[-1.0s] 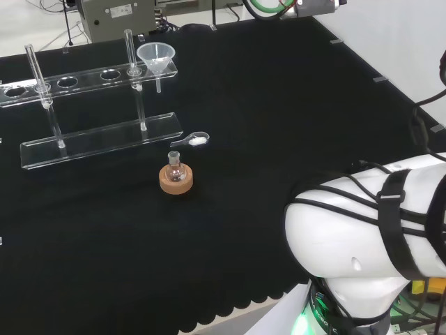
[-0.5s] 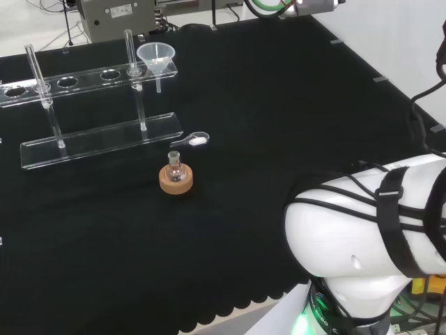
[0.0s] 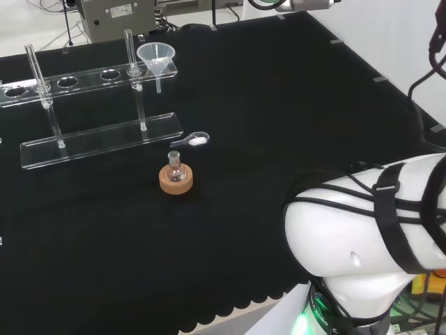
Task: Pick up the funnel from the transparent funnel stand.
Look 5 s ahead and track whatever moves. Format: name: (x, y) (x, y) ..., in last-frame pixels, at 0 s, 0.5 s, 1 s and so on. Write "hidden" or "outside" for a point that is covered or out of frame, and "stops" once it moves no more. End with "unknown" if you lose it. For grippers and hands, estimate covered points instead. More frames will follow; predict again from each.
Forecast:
robot's hand: outside outside outside outside (182, 6) (175, 23) (166, 32) (158, 36) (155, 45) (152, 50) (147, 51)

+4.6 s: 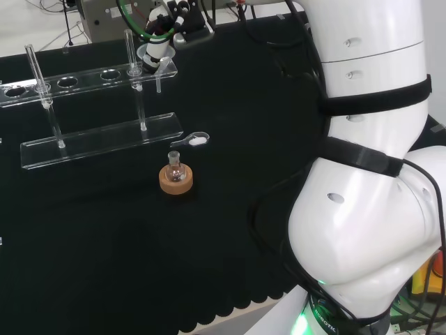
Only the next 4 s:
translucent plastic funnel: (156, 61) (156, 61) (156, 61) (156, 61) (157, 61) (157, 61) (157, 63) (153, 48) (151, 22)
robot's hand: (151, 52) (145, 51) (146, 54) (151, 55) (150, 52) (152, 56) (149, 57) (150, 55) (142, 11)

